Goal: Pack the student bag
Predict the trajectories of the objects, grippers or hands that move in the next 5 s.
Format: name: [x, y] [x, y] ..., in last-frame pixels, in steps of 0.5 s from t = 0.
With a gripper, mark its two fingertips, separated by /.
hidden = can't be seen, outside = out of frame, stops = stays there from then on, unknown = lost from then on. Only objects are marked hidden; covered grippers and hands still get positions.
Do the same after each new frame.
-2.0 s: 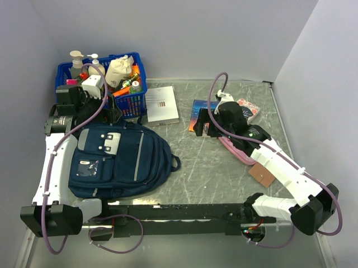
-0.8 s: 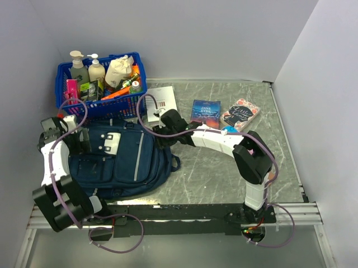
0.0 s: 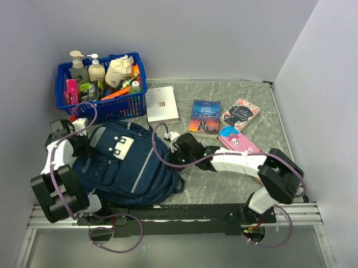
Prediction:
navy blue backpack: [126, 164] [141, 164] [149, 163] stops
white book: [162, 105] [167, 103] [171, 101] stops
robot's left gripper: [89, 153]/[89, 153] [115, 138]/[115, 138] [124, 121]/[136, 127] [146, 122]/[158, 134] [164, 140]/[172, 153] [167, 145]/[172, 152] [170, 147]/[170, 147] [168, 145]/[173, 152] [169, 149]/[169, 149] [167, 146]/[167, 146] [167, 146]/[167, 146]
robot's right gripper: [168, 168]/[168, 168] [177, 184]/[179, 181] [177, 177]/[185, 165] [181, 143]/[193, 139] [199, 136]/[210, 137] [193, 143]/[200, 144] [185, 150]/[190, 151] [184, 149]/[190, 150] [185, 150]/[190, 151] [183, 148]/[188, 149] [183, 150]/[183, 150]

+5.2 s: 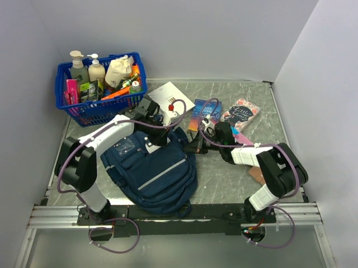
robot's right gripper: [183, 150]/[183, 150] [193, 151]/[193, 151] [197, 159]/[202, 158] [185, 147]/[190, 146] [182, 150]/[186, 150] [184, 149]/[187, 149] [185, 150]/[185, 150] [189, 151]/[193, 150] [191, 164]/[203, 154] [188, 165]/[197, 153] [182, 169]/[189, 157]

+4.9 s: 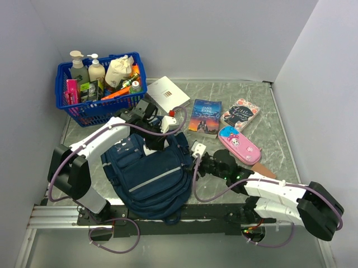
navy blue backpack: [147, 170] [147, 170] [150, 164] [154, 159] [157, 155] [159, 152] [161, 149] [160, 149] stops
robot's left gripper: [164, 151]/[164, 151] [164, 150]/[164, 150] [166, 144]/[166, 144] [169, 139]/[169, 139] [173, 132]/[173, 132] [174, 129]/[174, 129] [175, 126]/[175, 126] [171, 126]/[171, 126] [168, 126]/[170, 127] [163, 118]/[174, 126] [170, 145]/[179, 156]
robot's right gripper: [183, 169]/[190, 157] [183, 164]/[183, 164] [186, 167]/[186, 167] [184, 171]/[184, 171] [173, 172]/[173, 172] [157, 180]/[157, 180] [154, 183]/[163, 169] [203, 137]/[219, 142] [240, 157]/[254, 171] [248, 167]/[262, 178] [249, 167]/[261, 176]

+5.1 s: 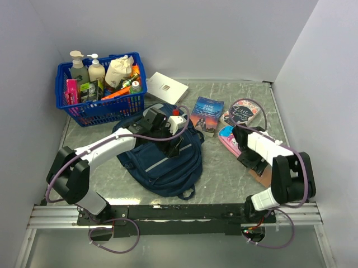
pink pencil case: [239, 145] [239, 145] [239, 145] [239, 145] [239, 145] [239, 145] [239, 145] [239, 145] [239, 144] [235, 143] [232, 144]
brown leather wallet: [262, 174] [262, 173] [261, 172] [262, 173] [263, 175] [263, 175] [263, 175] [263, 175] [262, 175] [254, 174] [237, 176]
robot's left gripper: [171, 145]/[179, 155] [171, 142]/[180, 153] [171, 142]/[180, 153] [171, 137]/[180, 148] [168, 134]/[178, 145] [166, 135]/[175, 146] [168, 133]/[177, 145] [169, 135]/[177, 146] [169, 135]/[177, 146] [169, 134]/[177, 146] [167, 136]/[175, 148]
robot's right gripper: [248, 167]/[261, 175] [249, 169]/[258, 172] [251, 167]/[258, 170] [251, 174]/[251, 174] [234, 172]/[234, 172] [252, 159]/[256, 168] [269, 161]/[269, 174] [278, 165]/[278, 181] [275, 167]/[277, 183] [265, 165]/[268, 176] [247, 173]/[249, 176]

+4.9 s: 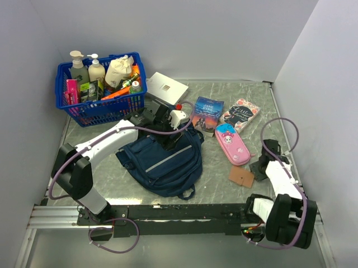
brown leather wallet: [242, 176] [226, 176] [221, 176] [219, 175] [218, 174] [215, 170] [211, 165] [207, 162] [193, 155] [182, 165] [181, 156]
robot's left gripper: [167, 136]/[175, 148] [166, 136]/[174, 148] [165, 135]/[174, 147] [165, 143]/[173, 155] [167, 152]/[175, 168] [166, 156]/[172, 167] [168, 156]/[168, 157] [165, 150]/[166, 150] stops
robot's right gripper: [253, 172]/[256, 177] [238, 174]/[238, 175] [230, 170]/[236, 178] [230, 174]/[230, 174] [232, 170]/[232, 170] [233, 169]/[233, 169] [229, 160]/[229, 160] [214, 150]/[214, 150] [196, 142]/[196, 142] [188, 151]/[188, 151] [192, 143]/[192, 143]

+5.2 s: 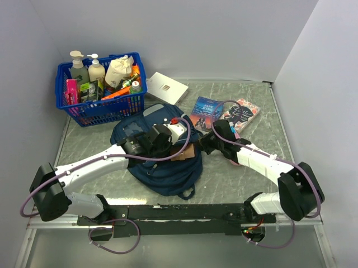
navy blue backpack: [158, 150] [159, 149] [159, 149] [159, 149] [159, 149] [159, 149] [159, 149] [159, 149] [159, 148] [161, 147] [169, 140]
brown leather wallet: [182, 152] [174, 148] [173, 148] [171, 148] [171, 148] hidden hidden hidden hidden hidden [184, 140]
robot's left gripper: [165, 148]/[166, 148] [168, 144]/[168, 145] [169, 145]/[169, 146] [168, 146]/[168, 146] [174, 139]/[180, 146] [146, 135]/[153, 149] [145, 153]/[147, 169] [148, 153]/[146, 170] [154, 160]/[150, 176] [155, 165]/[154, 167] [163, 144]/[164, 145]
robot's right gripper: [193, 142]/[193, 142] [185, 141]/[191, 148] [190, 146]/[190, 146] [181, 150]/[181, 150] [185, 141]/[192, 142] [162, 158]/[170, 155] [177, 167]/[186, 163] [193, 158]/[202, 157] [195, 155]/[203, 155] [193, 155]/[200, 155] [189, 156]/[197, 156]

